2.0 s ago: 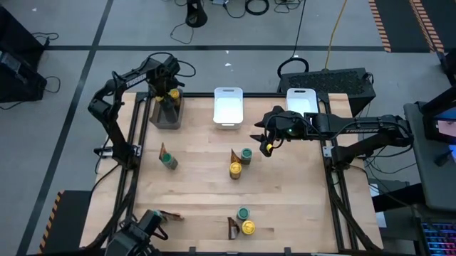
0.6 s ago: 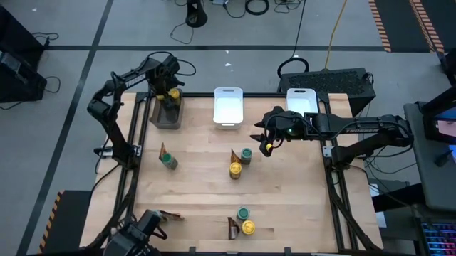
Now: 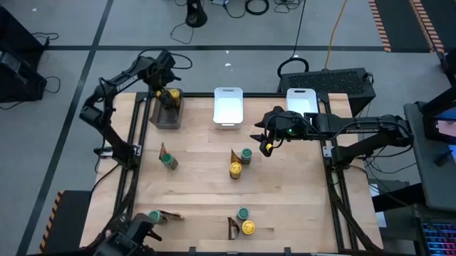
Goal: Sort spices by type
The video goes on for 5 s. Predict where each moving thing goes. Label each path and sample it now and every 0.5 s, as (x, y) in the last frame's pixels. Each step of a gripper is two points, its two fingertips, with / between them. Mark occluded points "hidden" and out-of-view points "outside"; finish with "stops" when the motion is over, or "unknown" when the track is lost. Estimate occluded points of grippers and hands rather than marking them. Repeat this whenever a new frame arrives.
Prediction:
robot's left gripper: (154, 86)/(163, 97) (152, 81)/(161, 92) (170, 90)/(177, 101) (193, 117)/(193, 131) (214, 138)/(210, 154) (220, 153)/(217, 168) (227, 156)/(225, 173) (232, 161)/(231, 177) (237, 162)/(236, 178) stops
robot's right gripper: (251, 136)/(255, 126) (251, 136)/(255, 126) (250, 137)/(254, 127) (250, 137)/(254, 127) (251, 137)/(254, 128) (257, 140)/(260, 130) stops

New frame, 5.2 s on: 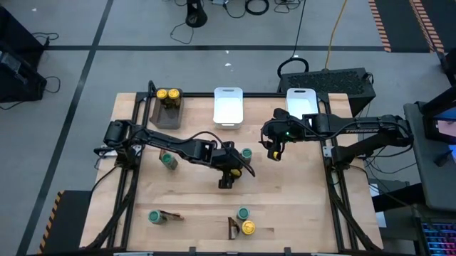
yellow-lidded spice jar: (235, 171) (235, 171) (235, 171) (235, 171) (237, 172) (237, 171) (238, 169) (222, 156) (182, 119) (171, 110) (167, 107)
robot's left gripper: (240, 161)/(239, 177) (240, 161)/(239, 177) (240, 161)/(239, 177) (240, 162)/(239, 177) (240, 164)/(239, 179) (240, 162)/(240, 176) (240, 162)/(240, 173) (221, 149)/(221, 161) (183, 110)/(188, 121) (165, 105)/(174, 112) (163, 102)/(171, 108)

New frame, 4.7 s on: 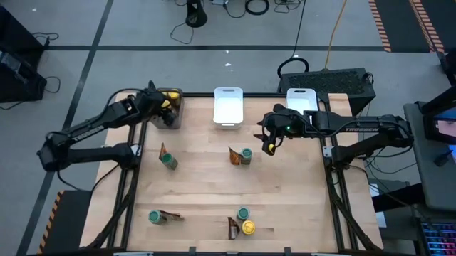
robot's left gripper: (164, 102)/(172, 108) (166, 103)/(175, 108) (172, 104)/(180, 110) (173, 104)/(181, 109) (173, 103)/(183, 111) (168, 97)/(180, 105) (184, 101)/(192, 110) (207, 123)/(210, 136) (220, 145)/(223, 161) (223, 167)/(219, 186) (219, 179)/(213, 199)
robot's right gripper: (254, 135)/(258, 125) (254, 135)/(258, 125) (254, 135)/(258, 125) (254, 134)/(258, 125) (254, 134)/(258, 125) (254, 134)/(258, 125) (253, 135)/(257, 126) (249, 149)/(251, 138) (252, 167)/(252, 155) (241, 187)/(241, 176) (239, 210)/(239, 198)

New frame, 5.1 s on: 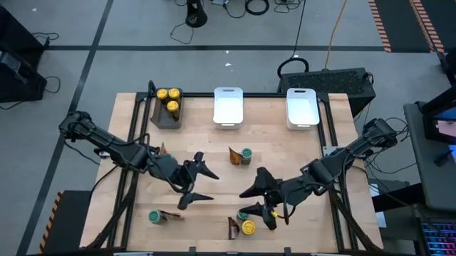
robot's left gripper: (220, 179)/(214, 199) (242, 188)/(237, 209) (250, 201)/(242, 220) (263, 221)/(253, 239) (258, 220)/(246, 235) (258, 221)/(247, 235) (261, 221)/(249, 236) (257, 224)/(244, 238) stops
robot's right gripper: (241, 210)/(241, 198) (260, 219)/(259, 206) (273, 210)/(273, 197) stops

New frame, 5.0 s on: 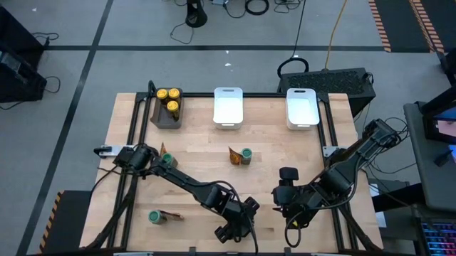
yellow-lidded spice jar: hidden hidden hidden hidden hidden (255, 212) (252, 190) (229, 159) (194, 132) (158, 106) (159, 99)
robot's left gripper: (254, 223)/(241, 236) (254, 223)/(242, 236) (255, 223)/(242, 236) (253, 224)/(244, 234) (254, 223)/(245, 233) (258, 216)/(248, 228) (261, 184)/(255, 199) (234, 139)/(234, 154) (182, 101)/(186, 115) (151, 100)/(161, 106) (147, 96)/(158, 100)
robot's right gripper: (274, 208)/(273, 194) (274, 208)/(273, 194) (274, 208)/(273, 194) (274, 208)/(273, 194) (274, 208)/(273, 195) (275, 207)/(274, 193) (276, 205)/(275, 192) (275, 204)/(273, 191) (249, 180)/(249, 167) (239, 138)/(243, 127) (250, 126)/(252, 115)

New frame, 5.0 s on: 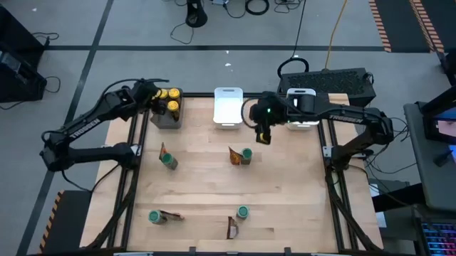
yellow-lidded spice jar: (159, 99) (165, 101) (166, 106) (166, 107) stops
robot's left gripper: (147, 96)/(158, 100) (152, 95)/(163, 99) (157, 102)/(168, 105) (159, 103)/(169, 105) (161, 105)/(172, 108) (159, 102)/(171, 105) (163, 89)/(174, 94) (190, 100)/(194, 111) (214, 128)/(213, 143) (231, 139)/(229, 153) (235, 145)/(233, 158)
robot's right gripper: (250, 126)/(252, 115) (257, 121)/(258, 111) (260, 124)/(262, 115) (259, 124)/(262, 115) (259, 124)/(262, 115) (259, 124)/(262, 115) (258, 126)/(261, 117) (254, 140)/(256, 130) (259, 141)/(261, 131) (268, 142)/(271, 132) (253, 150)/(255, 140)

